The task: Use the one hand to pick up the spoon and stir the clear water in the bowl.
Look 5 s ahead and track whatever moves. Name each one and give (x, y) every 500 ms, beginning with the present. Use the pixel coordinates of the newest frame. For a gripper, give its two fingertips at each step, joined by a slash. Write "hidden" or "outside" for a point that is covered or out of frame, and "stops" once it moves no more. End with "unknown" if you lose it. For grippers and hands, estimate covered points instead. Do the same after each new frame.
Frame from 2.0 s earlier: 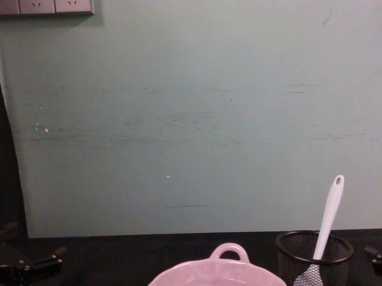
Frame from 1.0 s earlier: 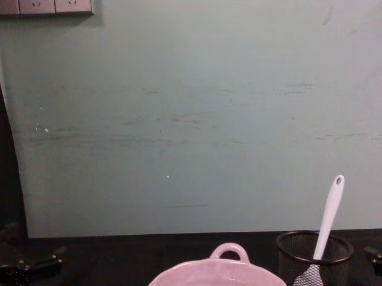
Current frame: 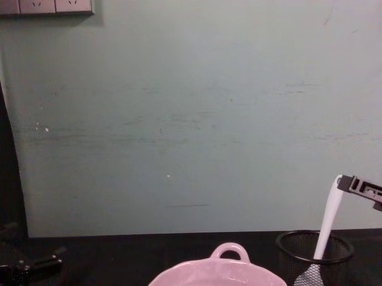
white silicone spatula: (319, 250) (319, 250) (318, 245) (316, 241) (317, 226) (324, 182) (327, 145) (328, 144) (329, 142) (331, 140) (262, 153)
robot's right gripper: (341, 182)/(376, 200) (322, 180)/(348, 210) (328, 182)/(345, 203) (329, 186)/(335, 193) (335, 162)/(338, 165) (333, 113)/(337, 115) (327, 74)/(332, 75) (331, 67)/(336, 68) (331, 67)/(335, 68) (330, 68)/(335, 69) (266, 64)/(271, 65)

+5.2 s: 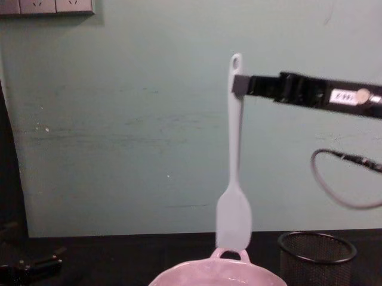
white silicone spatula: (235, 159) (217, 225) (220, 228) (222, 230) (226, 238) (216, 246) (202, 242) (218, 235) (235, 228) (223, 226) (211, 225)
robot's right gripper: (235, 87)/(239, 88) (218, 154)/(222, 153) (196, 190)/(200, 188) (195, 177)/(199, 176) (234, 172)/(238, 171) (213, 186)/(217, 184) (185, 173)/(189, 171) (196, 158)/(201, 157) (232, 163)/(236, 162) (201, 174)/(206, 173) (166, 169)/(171, 168)

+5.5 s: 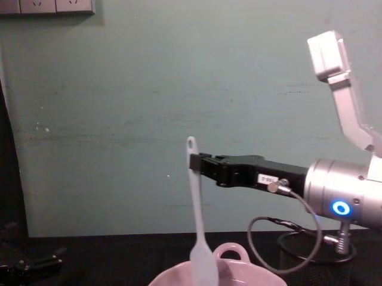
white silicone spatula: (199, 223) (227, 230) (213, 237) (196, 236) (216, 230) (226, 231) (219, 239) (205, 233) (194, 229) (199, 237) (204, 246)
robot's right gripper: (195, 160)/(199, 159) (223, 167)/(228, 165) (204, 174)/(209, 173) (186, 171)/(191, 169) (206, 161)/(211, 160) (232, 164)/(237, 163) (210, 175)/(214, 174) (179, 173)/(184, 172) (197, 162)/(201, 161) (233, 170)/(237, 169) (210, 179)/(214, 178)

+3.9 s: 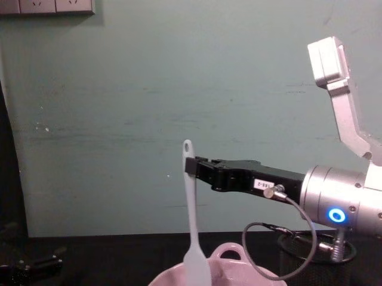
white silicone spatula: (193, 228) (198, 236) (203, 244) (181, 242) (199, 228) (233, 233) (213, 243) (176, 243) (216, 233) (228, 236) (210, 237)
robot's right gripper: (190, 164)/(194, 163) (228, 167)/(232, 166) (220, 177)/(224, 176) (177, 178)/(182, 177) (199, 165)/(204, 165) (232, 170)/(237, 170) (212, 174)/(216, 174) (174, 178)/(179, 178) (214, 171)/(219, 170) (232, 169)/(237, 169) (194, 173)/(199, 172)

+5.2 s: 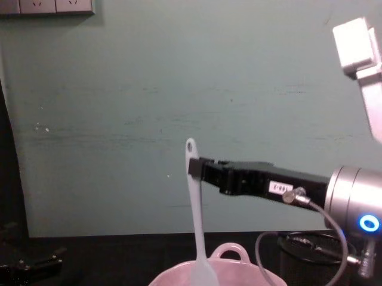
white silicone spatula: (199, 234) (272, 138) (315, 177) (307, 220) (326, 231) (329, 234) (332, 237) (335, 240) stops
robot's right gripper: (194, 165)/(199, 164) (280, 72)/(285, 72) (317, 113)/(322, 113) (316, 157)/(321, 158) (346, 172)/(350, 175) (352, 162)/(366, 176) (354, 160)/(381, 185) outside (376, 219)/outside (349, 234)/outside (348, 243)/outside

